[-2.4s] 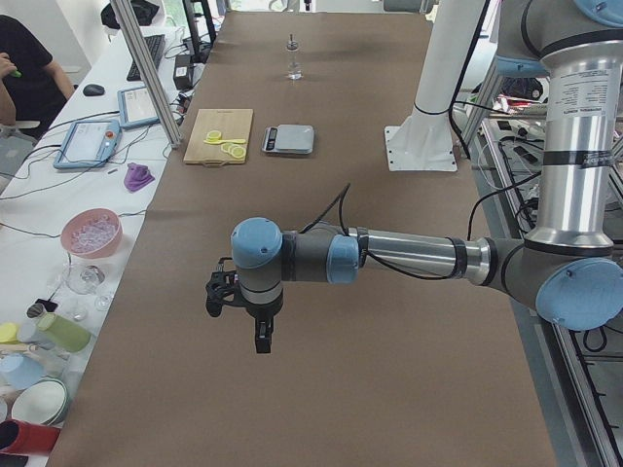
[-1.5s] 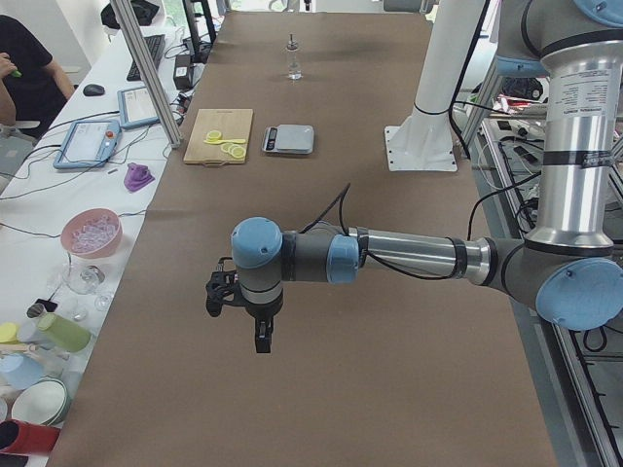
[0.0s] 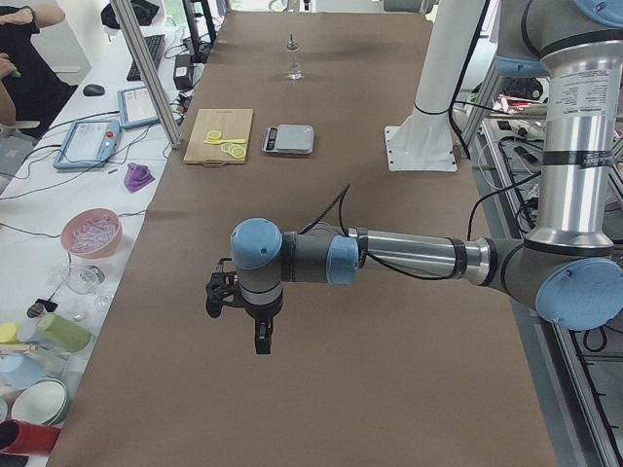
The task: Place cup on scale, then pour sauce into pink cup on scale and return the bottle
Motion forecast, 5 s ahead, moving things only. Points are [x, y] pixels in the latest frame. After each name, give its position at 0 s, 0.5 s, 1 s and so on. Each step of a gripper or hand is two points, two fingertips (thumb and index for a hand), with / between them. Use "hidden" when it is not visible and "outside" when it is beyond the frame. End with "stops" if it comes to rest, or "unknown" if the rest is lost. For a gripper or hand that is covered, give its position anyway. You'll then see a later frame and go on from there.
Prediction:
robot's right gripper: [308, 10]/[309, 2] [308, 10]/[309, 2] [308, 10]/[309, 2] [307, 10]/[308, 3] [302, 7]/[302, 1] [303, 6]/outside [311, 19]/[311, 13] [316, 25]/[316, 17] [315, 28]/[313, 20] [312, 33]/[310, 24] [308, 47]/[306, 39]

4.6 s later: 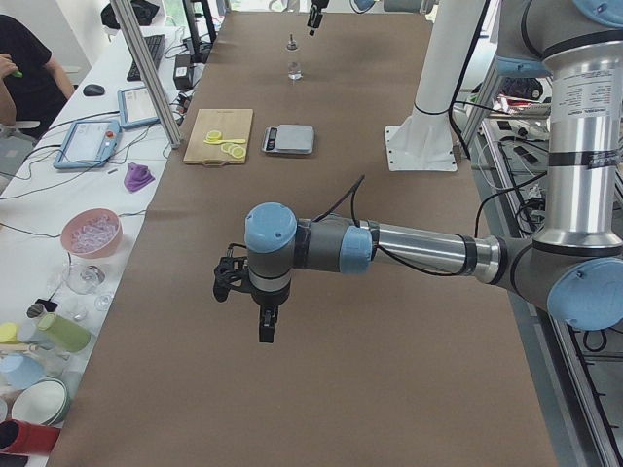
robot's right gripper: [311, 35]/[309, 27] [308, 48]/[305, 40] [307, 51]/[304, 42] [309, 58]/[305, 49] [307, 61]/[302, 52] [304, 62]/[299, 52] [301, 64]/[296, 54] [298, 65]/[294, 55] [295, 64]/[291, 54] stops

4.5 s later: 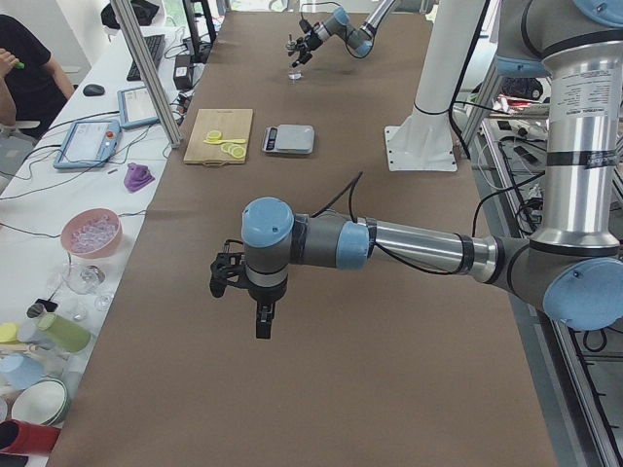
pink cup: hidden hidden hidden hidden hidden hidden [266, 245] [266, 245] [266, 245] [266, 245] [266, 228]
clear glass sauce bottle: [294, 60] [294, 60] [293, 60] [292, 59] [289, 53] [286, 48] [281, 41] [278, 38] stops
robot's left gripper: [265, 333]/[270, 297] [264, 331]/[269, 296] [266, 330]/[271, 294] [266, 329]/[271, 294] [262, 317]/[267, 281] [265, 287]/[268, 255] [262, 265]/[263, 237] [258, 258]/[258, 233] [259, 259]/[259, 236] [265, 260]/[265, 239] [269, 257]/[269, 249]
robot's right gripper: [293, 65]/[288, 55] [292, 65]/[288, 55] [291, 65]/[288, 56] [290, 64]/[287, 57] [288, 58]/[285, 51] [284, 53]/[281, 47] [279, 46]/[277, 39] [273, 42]/[271, 35] stops

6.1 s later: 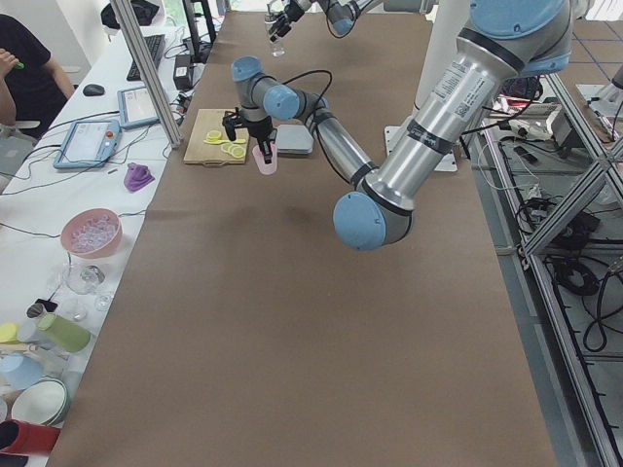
pink cup: [266, 159] [276, 131] [282, 122] [286, 123] stops
clear glass sauce bottle: [275, 35] [275, 35] [275, 35] [275, 35] [275, 35] [275, 35] [275, 35] [275, 34] [271, 31] [275, 43] [279, 57]
robot's left gripper: [269, 162]/[269, 162] [284, 131]/[284, 130] [288, 127]/[288, 126] [295, 129]/[294, 129] [295, 128]/[295, 127] [292, 128]/[292, 128] [292, 132]/[291, 129] [295, 133]/[288, 120] [291, 132]/[282, 115] [278, 148]/[272, 129] [268, 158]/[262, 138]
robot's right gripper: [271, 39]/[269, 33] [271, 39]/[269, 33] [271, 39]/[269, 33] [271, 39]/[269, 33] [271, 39]/[269, 32] [271, 39]/[269, 32] [271, 38]/[269, 32] [271, 38]/[269, 32] [268, 37]/[266, 30] [265, 46]/[263, 37] [274, 65]/[272, 53]

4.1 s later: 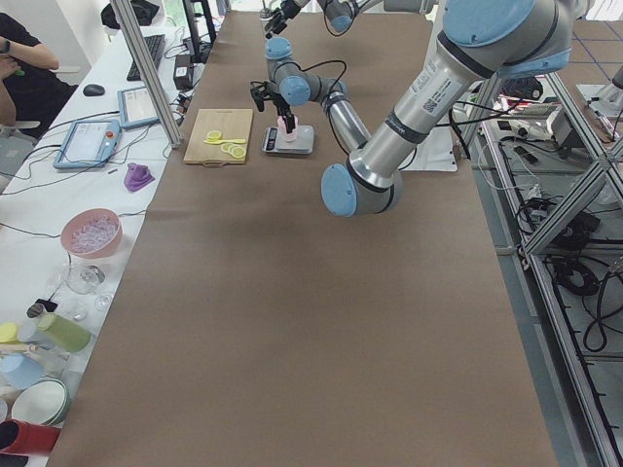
clear glass sauce bottle: [271, 31] [275, 45] [280, 59] [285, 66] [291, 70] [292, 74] [290, 78] [288, 82] [284, 87] [280, 87] [278, 86]
robot's left gripper: [289, 133]/[281, 116] [277, 150]/[271, 131] [268, 159]/[262, 139] [260, 171]/[256, 150] [249, 195]/[247, 173] [247, 211]/[246, 189] [247, 215]/[245, 193] [247, 221]/[245, 199] stops
robot's right gripper: [267, 37]/[265, 30] [265, 48]/[263, 39] [275, 67]/[273, 54] [281, 73]/[278, 59] [286, 76]/[283, 61] [289, 78]/[286, 62] [287, 79]/[284, 63] [282, 85]/[280, 70] [278, 91]/[276, 77] [275, 91]/[274, 77] [272, 89]/[272, 76]

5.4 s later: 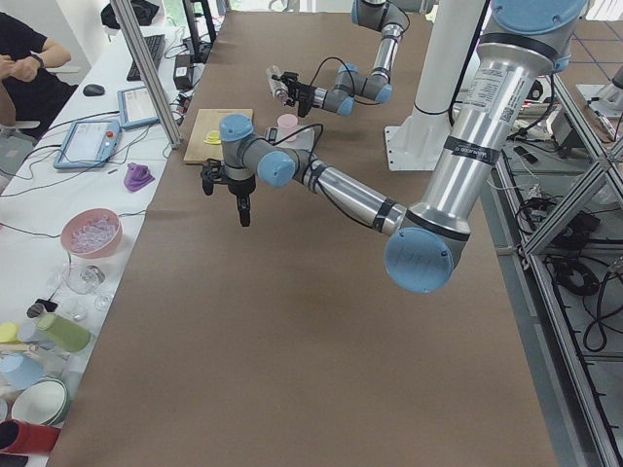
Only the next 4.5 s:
clear glass sauce bottle: [277, 85] [277, 84] [277, 83] [277, 82] [278, 84] [279, 86] [279, 88] [279, 90] [275, 73] [271, 54]
hand on the left: [11, 57]/[17, 65] [11, 58]/[19, 67] [12, 59]/[21, 68] [12, 61]/[21, 70] [13, 61]/[24, 72] [14, 60]/[27, 73] stops
hand on the right: [14, 62]/[11, 71] [10, 57]/[8, 66] [7, 52]/[5, 62] outside outside outside outside outside outside outside
robot's left gripper: [246, 225]/[244, 203] [246, 226]/[244, 204] [246, 226]/[244, 204] [245, 227]/[244, 205] [245, 227]/[243, 205] [245, 226]/[243, 204] [243, 222]/[242, 200] [241, 215]/[240, 193] [238, 210]/[238, 187] [237, 201]/[238, 179]
robot's right gripper: [272, 89]/[272, 76] [271, 88]/[272, 75] [271, 86]/[272, 73] [271, 86]/[272, 72] [272, 87]/[274, 73] [274, 90]/[275, 75] [275, 95]/[275, 79] [274, 96]/[274, 82] [272, 77]/[272, 65] [267, 57]/[268, 47]

